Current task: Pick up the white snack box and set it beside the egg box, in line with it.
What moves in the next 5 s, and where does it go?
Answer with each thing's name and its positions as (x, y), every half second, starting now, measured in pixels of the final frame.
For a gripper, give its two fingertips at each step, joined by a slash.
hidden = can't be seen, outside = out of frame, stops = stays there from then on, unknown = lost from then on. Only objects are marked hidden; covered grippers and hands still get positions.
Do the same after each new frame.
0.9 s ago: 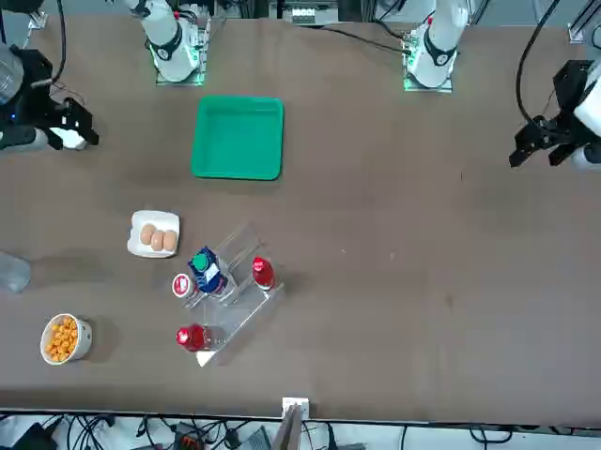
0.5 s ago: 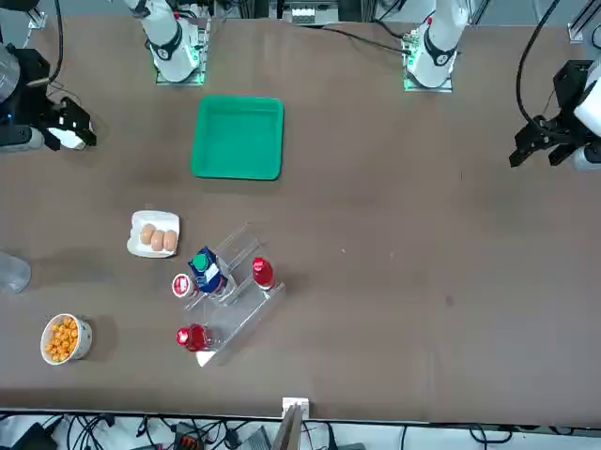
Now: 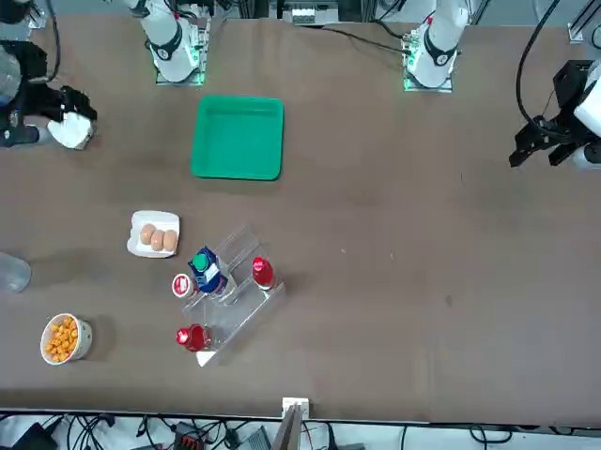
white snack box: (71, 127) (71, 127) (71, 127) (71, 127) (71, 127) (70, 127) (62, 138) (49, 162) (71, 193) (93, 224) (97, 228)
left gripper: (96, 118)/(62, 121) (79, 117)/(59, 122) (79, 125)/(67, 130) (88, 139)/(77, 142) (89, 143)/(79, 145) (88, 140)/(78, 143) (81, 148)/(71, 151) (71, 166)/(62, 168) (92, 198)/(84, 202) (114, 230)/(105, 236) (116, 233)/(109, 239)

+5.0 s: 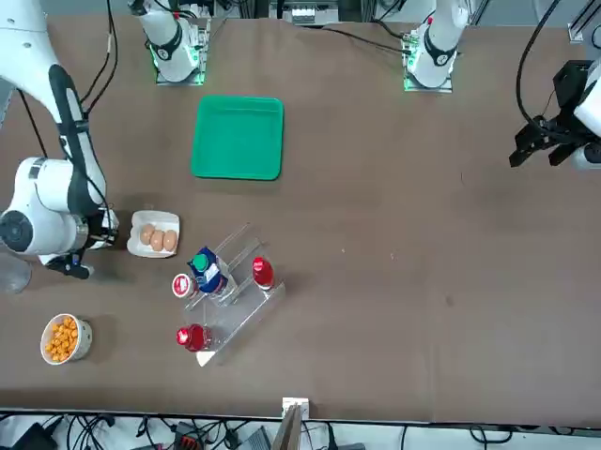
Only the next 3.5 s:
left gripper: (116, 233)/(109, 239) (119, 233)/(112, 239) (115, 233)/(107, 239) (112, 233)/(103, 240) (100, 224)/(91, 228) (85, 189)/(61, 192) (82, 159)/(44, 164) (85, 153)/(48, 158)

